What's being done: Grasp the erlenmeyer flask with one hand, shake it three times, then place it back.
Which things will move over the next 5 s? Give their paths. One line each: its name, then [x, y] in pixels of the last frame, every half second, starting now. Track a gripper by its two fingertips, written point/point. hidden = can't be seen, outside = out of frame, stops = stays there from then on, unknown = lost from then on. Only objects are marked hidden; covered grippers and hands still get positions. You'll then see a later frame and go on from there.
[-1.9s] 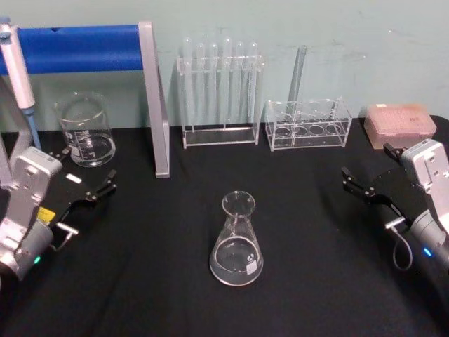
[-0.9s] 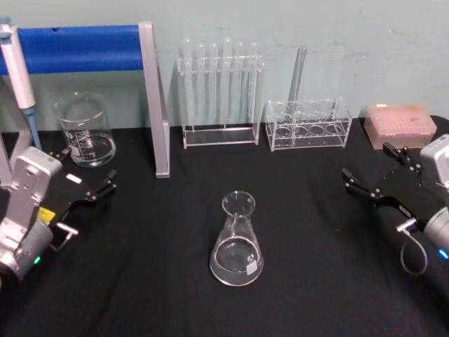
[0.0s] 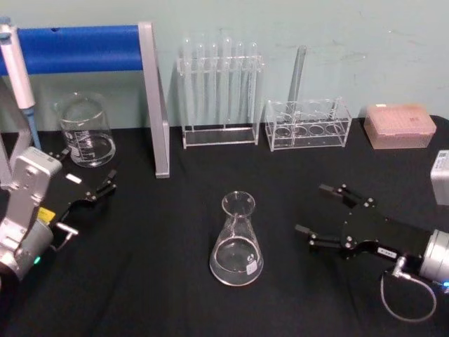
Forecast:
glass erlenmeyer flask: [237, 242] [237, 242] [237, 242] [237, 242] [237, 242] [237, 242] [237, 242] [237, 240] [237, 239] [249, 227] [280, 200]
robot's right gripper: [302, 228]/[325, 191] [270, 243]/[288, 201] [242, 237]/[260, 198] [228, 230]/[246, 193] [227, 231]/[246, 194] [227, 230]/[246, 193] [227, 229]/[245, 194] [231, 220]/[240, 202] [231, 219]/[240, 202] [230, 211]/[239, 194] [263, 159]/[280, 146]

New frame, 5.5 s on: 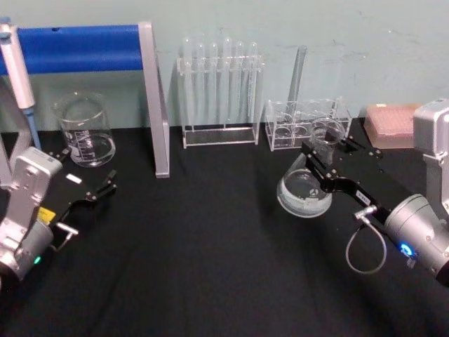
glass erlenmeyer flask: [311, 172] [260, 189] [216, 206] [260, 192] [355, 176] [309, 183] [234, 198] [286, 176] [362, 171] [304, 180] [238, 194]
robot's right gripper: [311, 146]/[330, 137] [281, 154]/[300, 143] [206, 185]/[223, 169] [257, 163]/[275, 150] [353, 151]/[374, 143] [313, 157]/[332, 147] [227, 176]/[243, 161] [281, 153]/[298, 141] [361, 147]/[381, 139] [299, 155]/[317, 144] [220, 176]/[236, 160]

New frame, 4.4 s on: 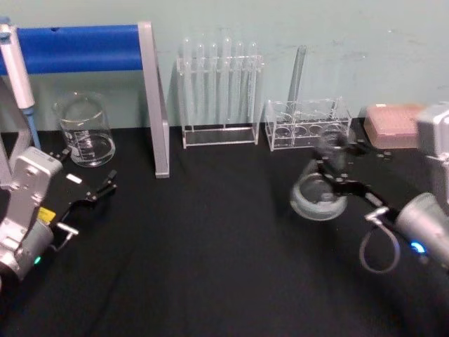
glass erlenmeyer flask: [322, 176] [232, 196] [261, 184] [293, 181] [326, 178] [259, 194] [255, 195] [255, 203] [257, 212] [255, 232] [257, 239]
robot's right gripper: [324, 151]/[343, 141] [226, 174]/[241, 159] [252, 163]/[269, 150] [353, 149]/[373, 141] [329, 153]/[348, 144] [255, 172]/[271, 158] [250, 173]/[266, 159] [249, 175]/[265, 161] [250, 191]/[265, 176] [249, 212]/[262, 196] [250, 220]/[262, 203]

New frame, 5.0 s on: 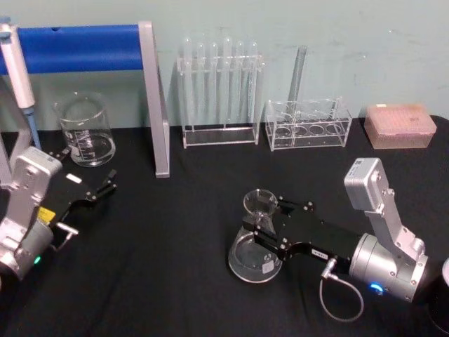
robot's right gripper: [250, 220]/[262, 203] [250, 223]/[262, 207] [250, 225]/[262, 209] [250, 225]/[262, 209] [250, 225]/[262, 209] [246, 232]/[266, 204] [244, 236]/[270, 200] [244, 236]/[270, 200] [261, 239]/[287, 203] [307, 228]/[337, 196] [337, 178]/[377, 161]

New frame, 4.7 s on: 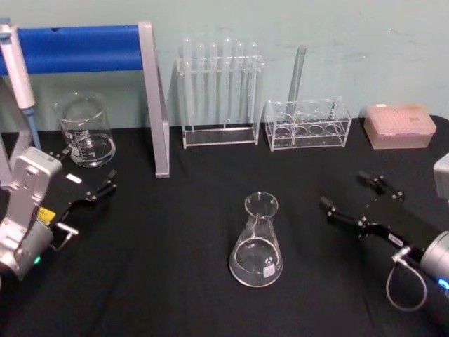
robot's right gripper: [325, 205]/[360, 180] [336, 172]/[377, 157] [328, 180]/[368, 167] stops

